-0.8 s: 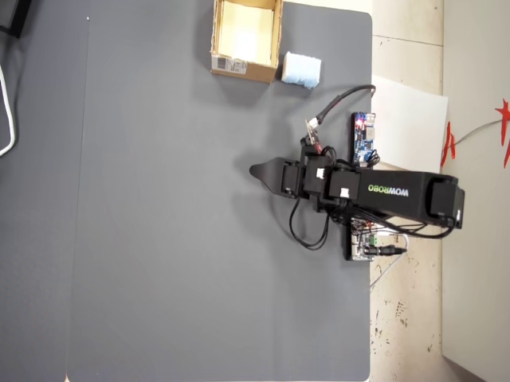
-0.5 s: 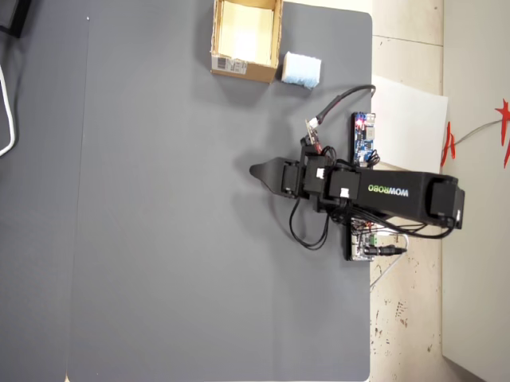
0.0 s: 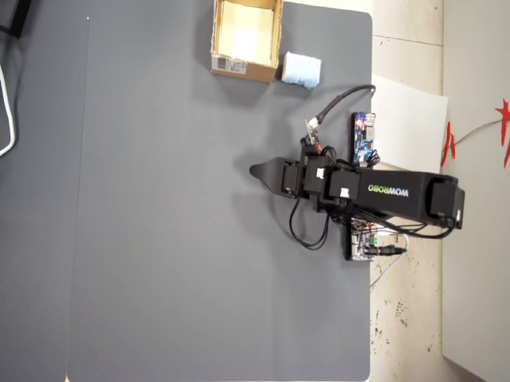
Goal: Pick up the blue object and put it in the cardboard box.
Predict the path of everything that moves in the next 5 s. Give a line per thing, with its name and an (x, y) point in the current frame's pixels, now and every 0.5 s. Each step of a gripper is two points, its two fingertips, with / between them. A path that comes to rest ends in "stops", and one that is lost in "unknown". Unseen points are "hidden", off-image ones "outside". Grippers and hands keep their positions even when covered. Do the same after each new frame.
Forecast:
black robot gripper: (250, 169)/(253, 171) (250, 169)/(253, 171) (250, 169)/(253, 171) (250, 169)/(253, 171) (250, 165)/(258, 172) (244, 146)/(255, 166) (253, 112)/(262, 142) (273, 69)/(277, 106) (293, 43)/(291, 83) (300, 53)/(298, 86) (296, 53)/(297, 81)

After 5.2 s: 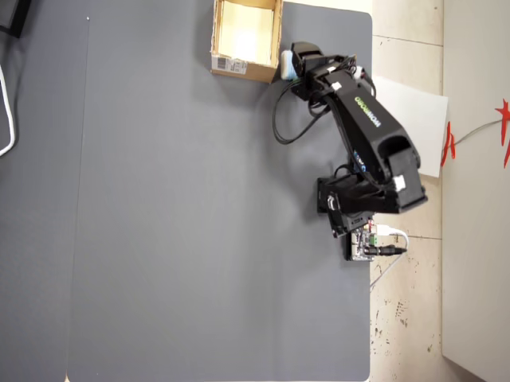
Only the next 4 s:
blue sponge block: (300, 64) (303, 38) (286, 28) (268, 25) (265, 19) stops
black robot gripper: (295, 49)/(296, 77) (296, 21)/(297, 51) (278, 10)/(281, 41) (260, 6)/(265, 37) (254, 10)/(258, 45) (232, 64)/(241, 90) (235, 147)/(241, 153) (246, 173)/(250, 175) (249, 176)/(252, 177)

